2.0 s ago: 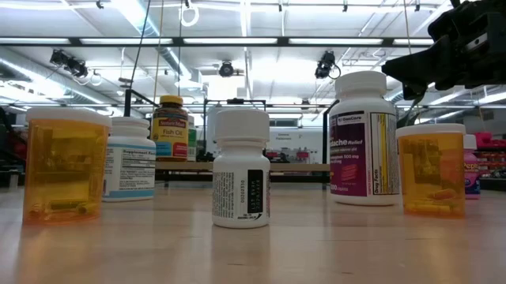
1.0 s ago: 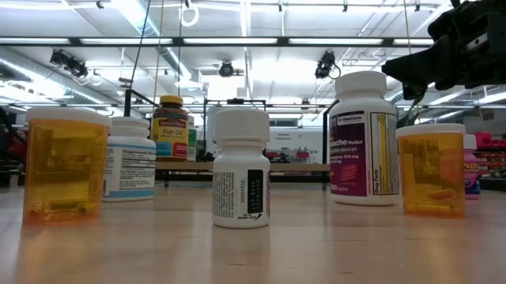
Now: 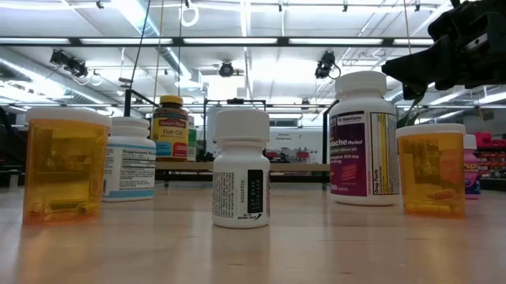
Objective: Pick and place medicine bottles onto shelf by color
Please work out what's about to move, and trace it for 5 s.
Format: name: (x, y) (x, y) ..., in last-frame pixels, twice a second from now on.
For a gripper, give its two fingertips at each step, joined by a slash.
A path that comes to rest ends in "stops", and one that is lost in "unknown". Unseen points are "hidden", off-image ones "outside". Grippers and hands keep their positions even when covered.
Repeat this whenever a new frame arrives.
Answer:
small supplement bottle with white cap: hidden hidden hidden (240, 85) (233, 104) (226, 127) (220, 141) stops
robot's left gripper: outside outside (115, 53)/(116, 43) (216, 88)/(228, 81) (243, 95)/(255, 89) (224, 137)/(237, 135) (211, 138)/(222, 139) (209, 138)/(218, 140) (209, 138)/(219, 140) (213, 133)/(223, 135) (227, 125)/(236, 129)

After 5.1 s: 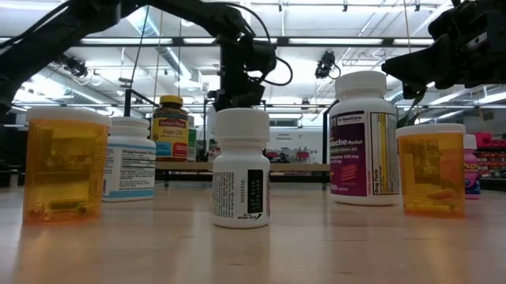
robot's left gripper: (227, 130)/(236, 134) (218, 132)/(224, 138) (242, 116)/(247, 116) (243, 91)/(240, 85) (195, 76)/(187, 71) (145, 80)/(134, 77) (129, 100)/(122, 101) (133, 108)/(130, 107) (142, 108)/(130, 107) (138, 116)/(123, 115) (137, 127)/(118, 128)

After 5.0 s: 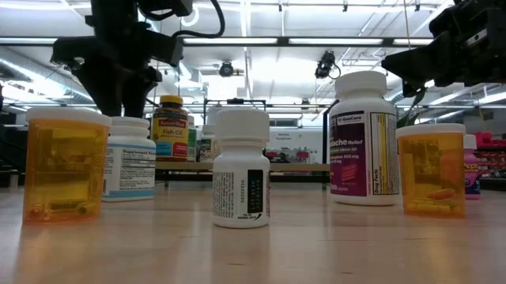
green caffeine bottle: hidden hidden hidden hidden (151, 131) (204, 107) (234, 105) (218, 131) (210, 139) (206, 139) (206, 139)
robot's left gripper: (137, 127)/(118, 128) (138, 127)/(113, 128) (129, 145)/(99, 149) (132, 146)/(106, 149) (143, 135)/(128, 137) (217, 72)/(216, 67) (236, 97)/(238, 97) (214, 125)/(214, 127) (209, 130)/(207, 133) (209, 126)/(206, 133) (222, 98)/(217, 107)

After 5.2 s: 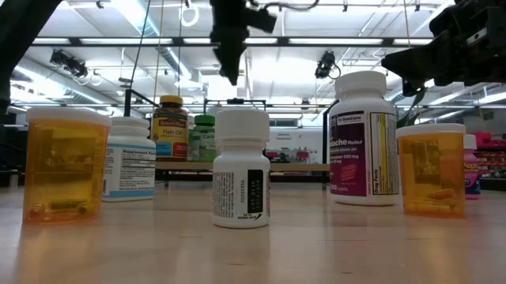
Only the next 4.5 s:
white headache relief bottle: (364, 139) (364, 139) (364, 139) (364, 139) (362, 139) (347, 131) (312, 102) (289, 114) (267, 125) (253, 132)
robot's left gripper: (235, 81)/(234, 87) (277, 68)/(280, 56) (329, 69)/(342, 48) (368, 63)/(394, 32) (355, 116)/(381, 98) (358, 114)/(378, 100) (316, 88)/(324, 84) (292, 103)/(301, 103) (263, 114)/(274, 117) (255, 117)/(269, 119)

